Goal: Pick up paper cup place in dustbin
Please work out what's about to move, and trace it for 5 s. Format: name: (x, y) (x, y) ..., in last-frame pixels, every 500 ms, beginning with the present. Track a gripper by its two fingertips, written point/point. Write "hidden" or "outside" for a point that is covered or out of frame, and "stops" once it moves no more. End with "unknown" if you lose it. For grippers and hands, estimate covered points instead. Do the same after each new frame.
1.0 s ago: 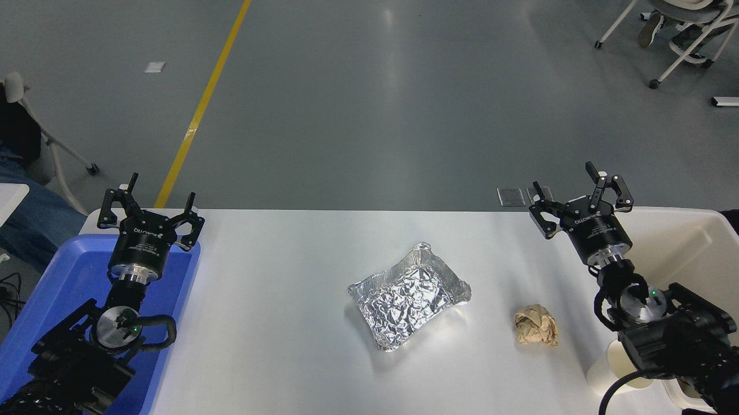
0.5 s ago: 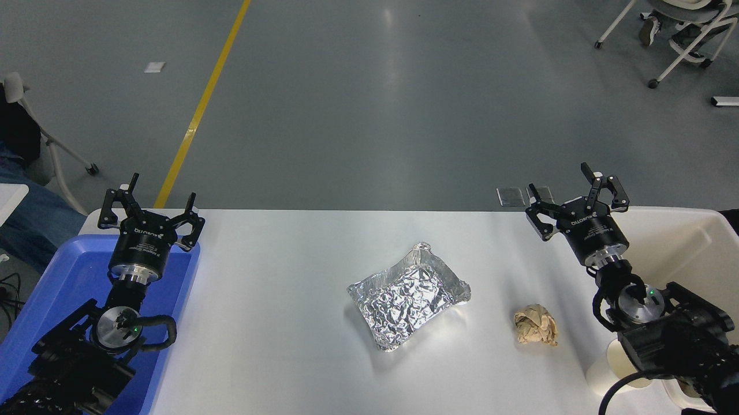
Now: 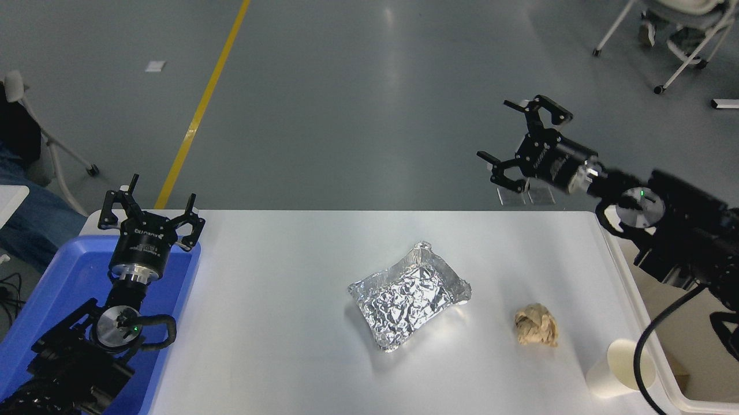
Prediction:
white paper cup: (622, 369) (622, 369) (622, 369) (622, 369) (622, 369) (622, 369) (622, 369) (622, 368) (626, 356) (636, 325) (648, 262)
robot's right gripper: (509, 106)/(482, 152) (434, 151)/(470, 182) (476, 222)/(534, 225) (494, 223)/(559, 227) (515, 225)/(581, 229) (653, 300)/(721, 305) (645, 351)/(704, 363) (649, 374)/(667, 379) (642, 377)/(642, 377) (651, 354)/(651, 354) (677, 270)/(677, 270)

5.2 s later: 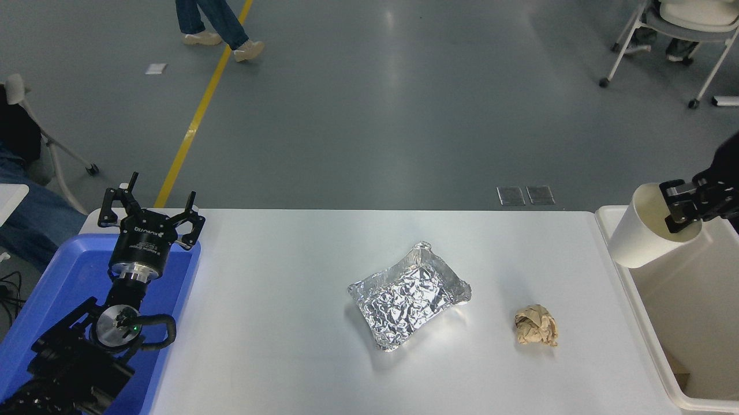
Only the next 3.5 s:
white paper cup: (652, 226) (661, 182) hidden (719, 274) hidden hidden hidden hidden
robot's right gripper: (675, 229)/(675, 229) (675, 174)/(675, 174) outside outside (707, 310)/outside (694, 312)/outside (611, 250)/(663, 261) (505, 215)/(562, 218)

